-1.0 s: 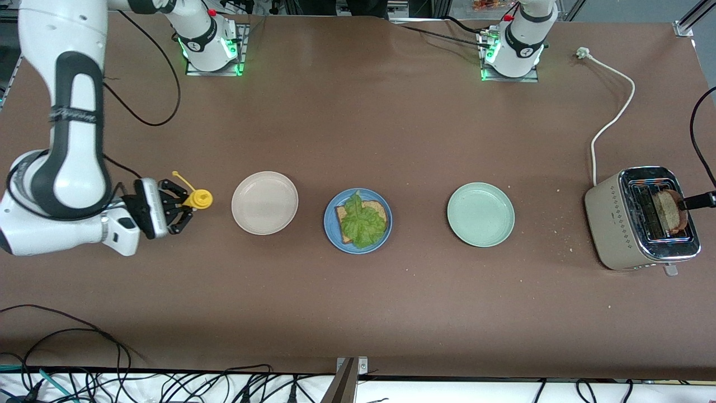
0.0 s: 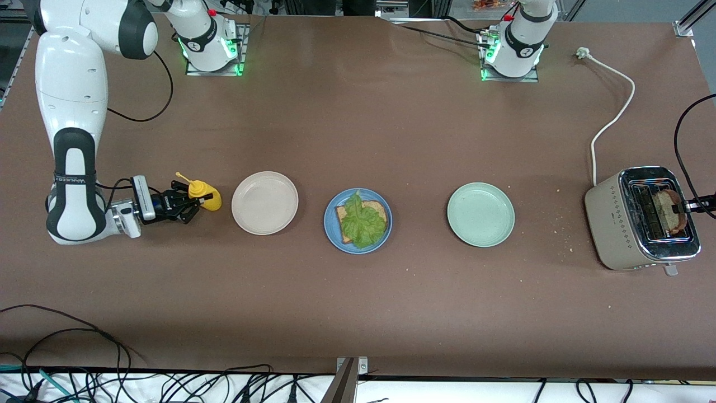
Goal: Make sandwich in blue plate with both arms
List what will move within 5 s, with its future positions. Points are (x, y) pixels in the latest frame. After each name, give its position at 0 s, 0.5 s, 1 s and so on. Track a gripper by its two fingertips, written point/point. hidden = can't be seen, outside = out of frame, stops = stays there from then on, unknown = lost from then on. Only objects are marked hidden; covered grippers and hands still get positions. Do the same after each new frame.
slice of toast: (668, 212) (673, 210) (673, 198) (590, 196) (506, 194) (436, 214) (391, 238) (371, 239) (358, 232) (348, 226) (349, 228)
robot's left gripper: (676, 206)/(681, 205) (687, 205)/(690, 204) (702, 183)/(705, 182) (633, 182)/(636, 181) (528, 182)/(531, 181) (448, 206)/(450, 205) (403, 232)/(404, 231) (367, 230)/(369, 229) (356, 218)/(358, 217) stops
robot's right gripper: (212, 194)/(212, 194) (211, 204)/(206, 187) (179, 216)/(176, 188) (148, 223)/(148, 192) (132, 226)/(135, 194) (117, 214)/(122, 184) (83, 193)/(104, 170) (73, 160)/(110, 152) (51, 138)/(92, 137) (48, 133)/(93, 133) (50, 128)/(92, 128)

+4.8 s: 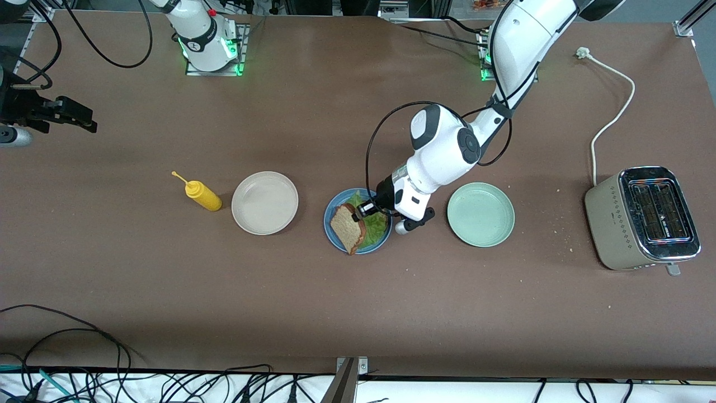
robot's left gripper: (351, 218)/(352, 217) (357, 217)/(359, 216) (371, 216)/(373, 215) (374, 212)/(379, 210) (370, 214)/(389, 203) (397, 216)/(423, 206) (489, 210)/(523, 201) (560, 197)/(603, 191) (596, 177)/(640, 169) (592, 171)/(634, 159) (584, 165)/(625, 153)

